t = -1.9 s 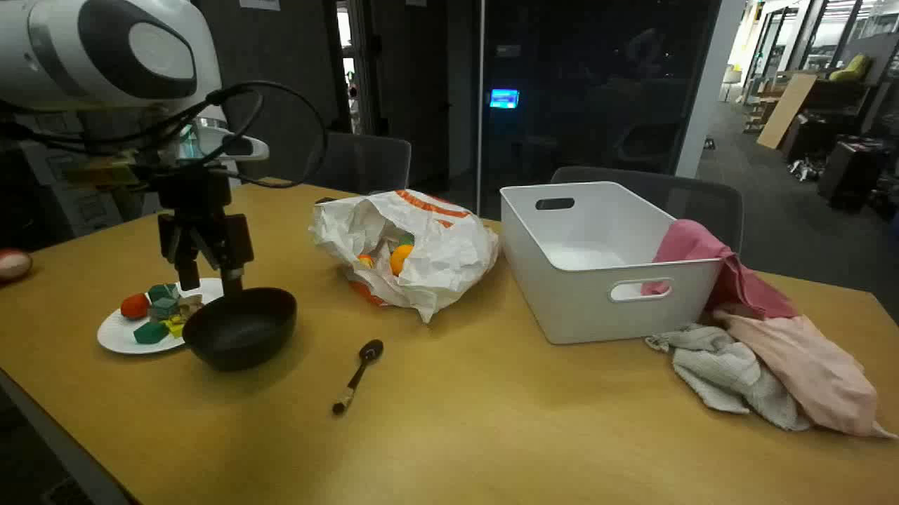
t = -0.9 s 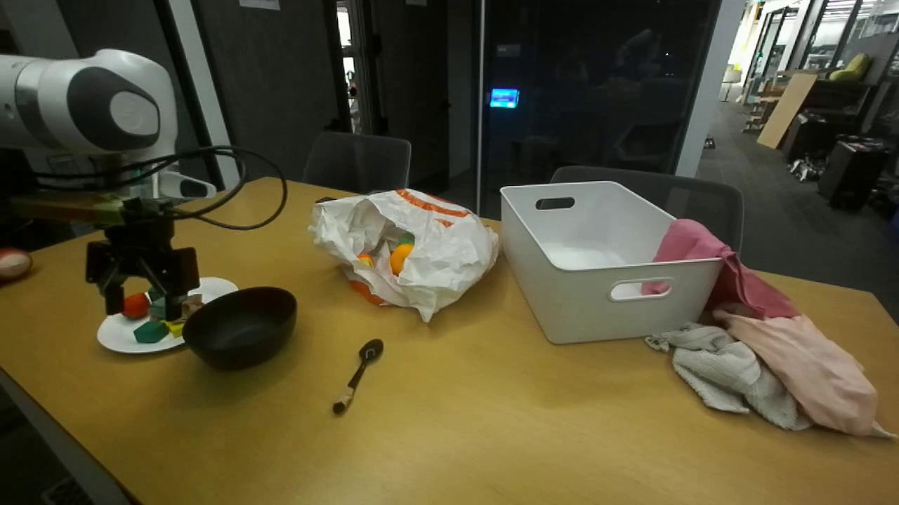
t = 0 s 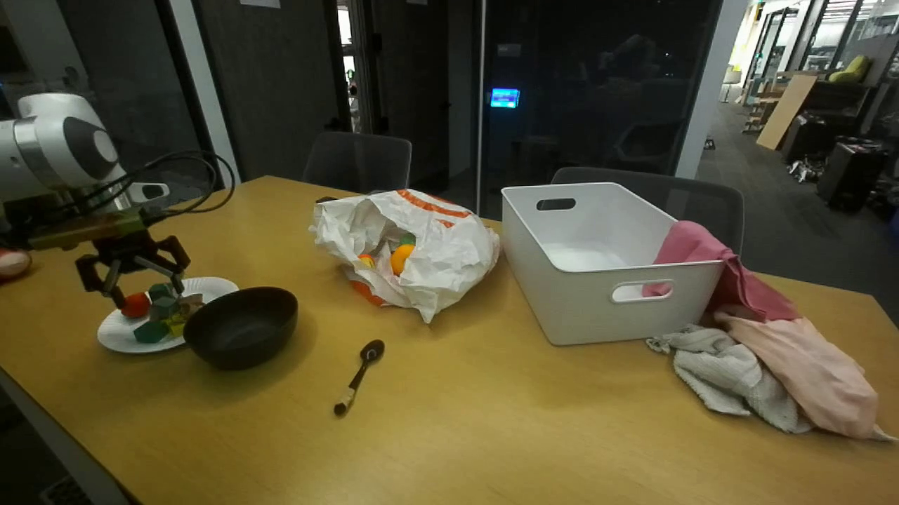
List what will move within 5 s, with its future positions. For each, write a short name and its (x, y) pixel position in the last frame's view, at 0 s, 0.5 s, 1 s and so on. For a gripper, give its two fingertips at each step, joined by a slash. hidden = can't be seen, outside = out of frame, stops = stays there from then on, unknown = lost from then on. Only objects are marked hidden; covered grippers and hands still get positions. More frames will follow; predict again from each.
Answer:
teal block: (164, 309) (164, 309) (164, 309) (177, 303) (185, 281) (193, 245) (229, 278) (249, 307) (236, 326) (229, 337) (229, 337)
gripper: (178, 292)/(125, 306) (210, 296)/(160, 307) (195, 313)/(144, 316) (195, 313)/(171, 313) (198, 291)/(175, 291) (210, 225)/(188, 224) (271, 269)/(252, 266) (265, 313)/(238, 307) (224, 289)/(174, 285) (140, 306)/(79, 308) (149, 294)/(92, 301)

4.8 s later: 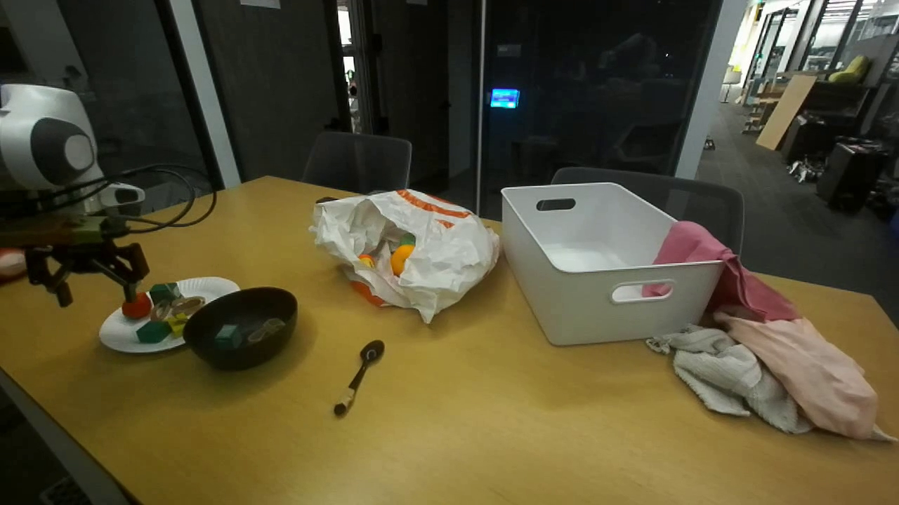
red toy fruit: (136, 306) (143, 305) (150, 304) (160, 289) (176, 245) (232, 247) (257, 285) (253, 316) stops
tan wooden piece: (188, 304) (188, 304) (187, 304) (183, 293) (198, 253) (252, 258) (270, 298) (264, 327) stops
gripper: (129, 300)/(69, 304) (175, 295)/(123, 301) (185, 308)/(142, 312) (177, 304)/(150, 307) (199, 249)/(173, 253) (272, 232)/(249, 234) (274, 290)/(251, 289) (275, 293)/(233, 290) (204, 286)/(154, 286) (151, 309)/(92, 316) (196, 314)/(141, 327)

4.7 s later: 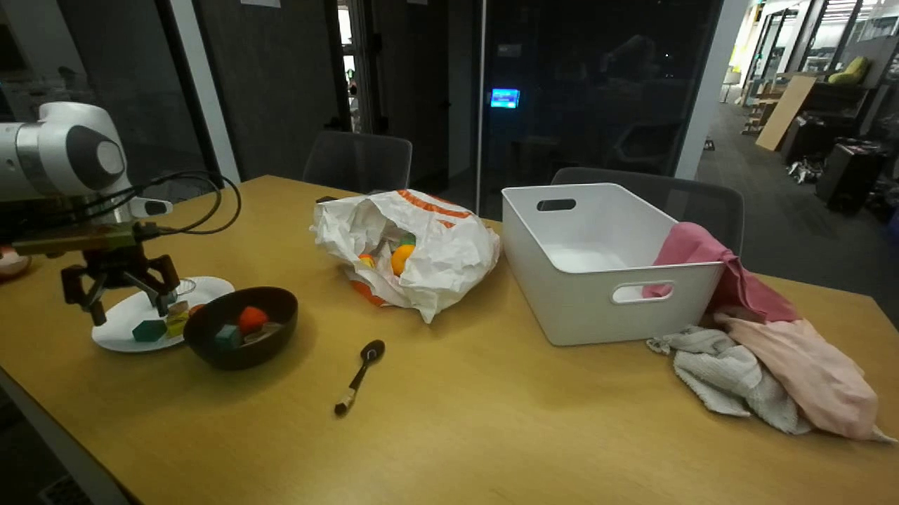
gripper: (162, 315)/(104, 324) (208, 311)/(154, 324) (200, 321)/(145, 330) (196, 332)/(157, 338) (177, 323)/(171, 324) (176, 312)/(148, 314) (171, 324)/(113, 328) (163, 336)/(105, 340) (170, 323)/(113, 334) (161, 315)/(104, 329) (171, 302)/(117, 319)

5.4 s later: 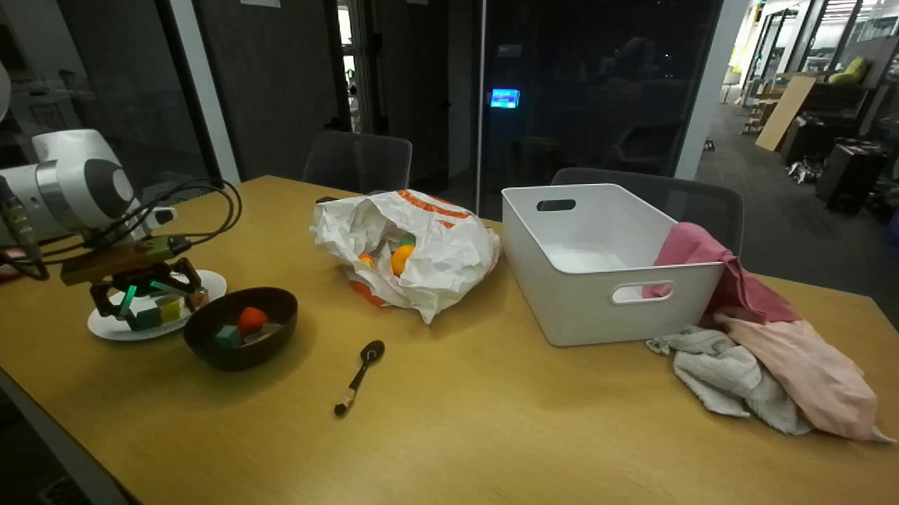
dark green block: (148, 320) (153, 317) (159, 314) (163, 267) (222, 230) (244, 271) (236, 326) (233, 341) stops
yellow block: (170, 311) (174, 310) (177, 307) (180, 261) (237, 226) (260, 265) (257, 321) (256, 337) stops
gripper: (190, 310)/(138, 327) (189, 315)/(145, 329) (189, 312)/(152, 324) (192, 268)/(156, 280) (249, 231)/(218, 242) (273, 272)/(241, 280) (272, 299)/(227, 305) (236, 295)/(189, 299) (171, 299)/(117, 305) (161, 299)/(106, 307) (187, 290)/(137, 299)

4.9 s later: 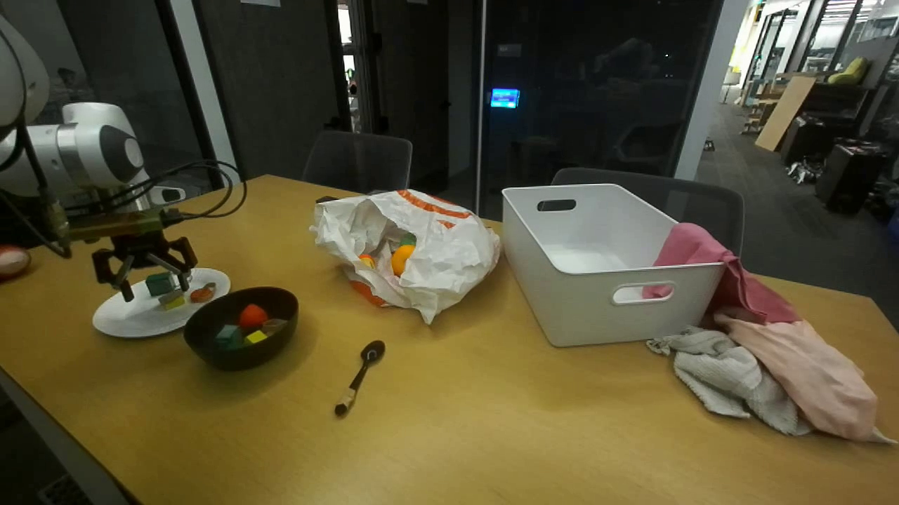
white paper plate: (162, 303) (160, 303) (158, 303) (153, 303) (148, 304) stops
tan rubber band: (208, 289) (207, 290) (207, 292) (205, 282) (203, 270) (201, 259) (252, 249) (268, 304) (271, 320) (273, 324) (274, 327)
gripper: (184, 290)/(132, 300) (203, 296)/(154, 305) (203, 303)/(160, 311) (191, 304)/(176, 307) (182, 302)/(178, 303) (194, 262)/(189, 263) (248, 243)/(244, 244) (262, 280)/(256, 281) (262, 277)/(234, 283) (197, 278)/(154, 285) (188, 289)/(143, 294)

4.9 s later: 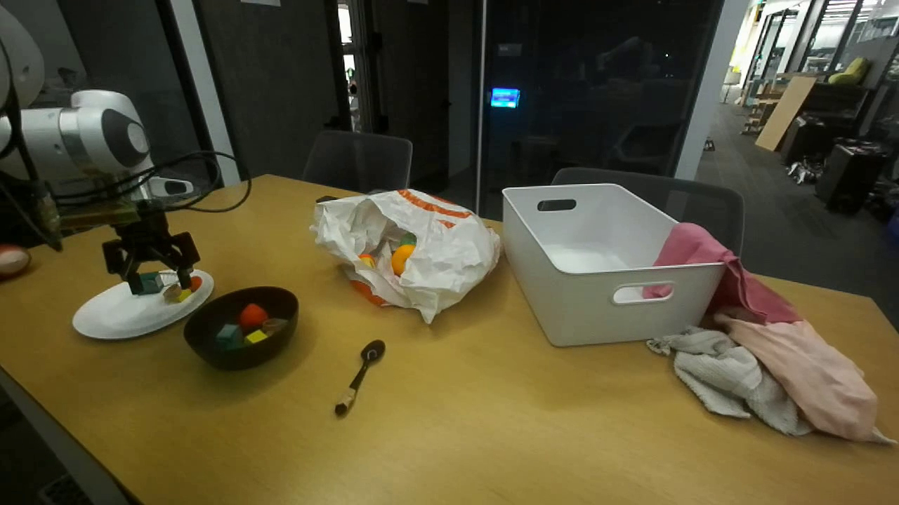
yellow block: (183, 296) (183, 295) (184, 295) (181, 295) (188, 283) (208, 282) (234, 292) (257, 307) (267, 331) stops
small wooden block: (173, 293) (173, 293) (173, 293) (172, 294) (179, 284) (198, 283) (221, 292) (245, 305) (263, 327) stops
gripper: (186, 288)/(141, 293) (204, 291)/(160, 294) (196, 294)/(153, 297) (186, 298)/(167, 300) (187, 294)/(172, 296) (219, 250)/(205, 254) (252, 268)/(239, 272) (260, 301)/(237, 304) (238, 284)/(198, 291) (177, 280)/(131, 290) (161, 289)/(111, 299)

